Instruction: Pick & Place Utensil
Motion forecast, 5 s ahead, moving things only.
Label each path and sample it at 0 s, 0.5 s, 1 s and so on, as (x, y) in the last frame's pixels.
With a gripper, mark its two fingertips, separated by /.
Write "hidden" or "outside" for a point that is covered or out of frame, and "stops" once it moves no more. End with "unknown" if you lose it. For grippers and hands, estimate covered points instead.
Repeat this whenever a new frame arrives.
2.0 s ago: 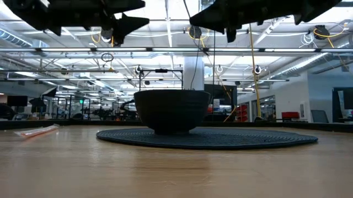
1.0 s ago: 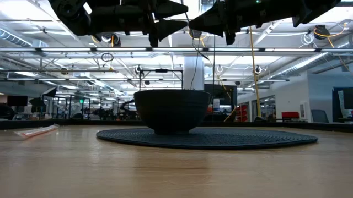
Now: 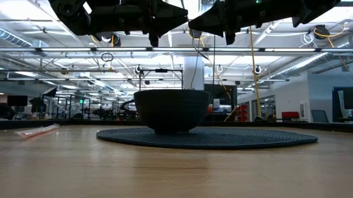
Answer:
fork with teal handle: (191, 29) (190, 27) (190, 27) (189, 27) (189, 28) (189, 28) (187, 40) (180, 64) (173, 79) (174, 87) (174, 93)
robot's left gripper: (187, 18)/(187, 12) (188, 22)/(188, 13) (189, 20)/(189, 17) (189, 17)/(189, 15) (189, 16)/(189, 16) (189, 18)/(189, 17) (188, 31)/(188, 31) (183, 56)/(183, 56) (177, 71)/(177, 71) (182, 82)/(182, 82) (177, 88)/(178, 87)
robot's right gripper: (193, 25)/(193, 25) (192, 22)/(192, 22) (192, 23)/(192, 23) (192, 25)/(192, 25) (192, 25)/(193, 25) (194, 35)/(196, 39) (201, 47)/(205, 54) (215, 42)/(217, 53) (236, 29)/(235, 43) (257, 25)/(254, 37) (265, 38)/(262, 49)

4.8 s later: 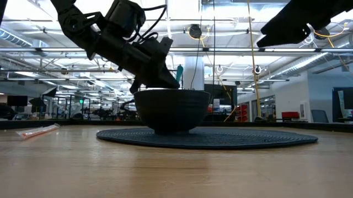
robot's right gripper: (264, 31)/(260, 42) (267, 41)/(264, 52) outside/(312, 74) outside/(341, 98) outside outside outside outside outside outside outside

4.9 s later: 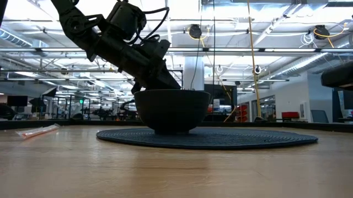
gold spoon with green handle: hidden hidden (333, 123) (331, 127) (349, 137) (349, 137) (349, 137) (349, 137) (349, 138) (346, 141) (344, 142)
robot's right gripper: outside outside outside outside outside outside outside outside outside (318, 136)/(318, 136) (350, 131)/(350, 131)

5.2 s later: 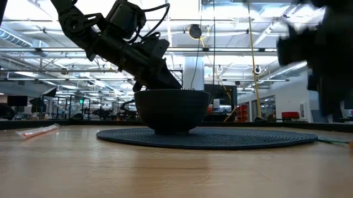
gold spoon with green handle: (343, 142) (343, 142) (343, 142) (343, 142) (343, 142) (344, 142) (345, 142) (346, 142) (351, 140) hidden hidden
robot's left gripper: (179, 88)/(181, 86) (179, 88)/(181, 86) (179, 88)/(181, 87) (180, 88)/(181, 86) (180, 88)/(182, 86) (180, 88)/(181, 86) (180, 88)/(181, 86) (180, 88)/(181, 86) (180, 88)/(181, 86) (181, 85)/(183, 83) (183, 82)/(185, 79)
robot's right gripper: (327, 111)/(327, 111) (316, 106)/(321, 115) (340, 93)/(351, 100) outside (317, 117)/(328, 118) (329, 125)/(343, 127) (344, 139)/outside outside outside outside outside

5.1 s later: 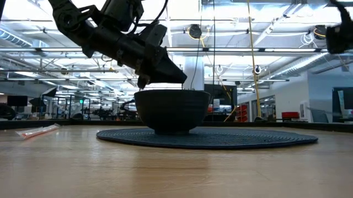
gold spoon with green handle: hidden hidden (249, 42) (226, 38) (213, 37) (207, 37) (202, 36) (201, 38) (201, 38) (199, 41) (190, 49)
robot's left gripper: (184, 80)/(186, 77) (194, 52)/(195, 49) (197, 32)/(196, 28) (198, 32)/(195, 23) (198, 31)/(196, 22) (198, 24)/(196, 15) (198, 24)/(196, 15) (198, 21)/(197, 20) (198, 21)/(198, 20) (198, 24)/(198, 23) (190, 34)/(190, 34)
robot's right gripper: outside (315, 79)/(315, 79) (254, 41)/(254, 41) (217, 29)/(217, 29) (209, 25)/(209, 25) (204, 30)/(204, 30) (201, 28)/(201, 28) (200, 32)/(200, 32) (200, 32)/(200, 32) (203, 42)/(203, 46) (218, 45)/(217, 50)

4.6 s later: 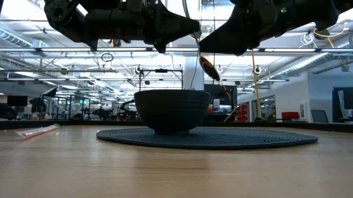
gold spoon with green handle: (199, 42) (188, 51) (178, 60) (172, 70) (171, 81) (169, 90) (169, 98) hidden hidden hidden hidden
robot's left gripper: (198, 26)/(197, 25) (187, 37)/(187, 36) (179, 54)/(179, 52) (176, 65)/(176, 63) (177, 76)/(177, 74) (175, 81)/(176, 79) (174, 83)/(176, 79) (174, 82)/(177, 78) (164, 25)/(163, 19) outside outside
robot's right gripper: (204, 45)/(204, 49) (223, 40)/(222, 46) (242, 17)/(238, 25) (247, 25)/(243, 30) (246, 25)/(243, 30) (246, 25)/(243, 30) (250, 41)/(247, 44) (249, 40)/(247, 44) (250, 41)/(247, 44) (248, 35)/(245, 39) (250, 32)/(244, 37)

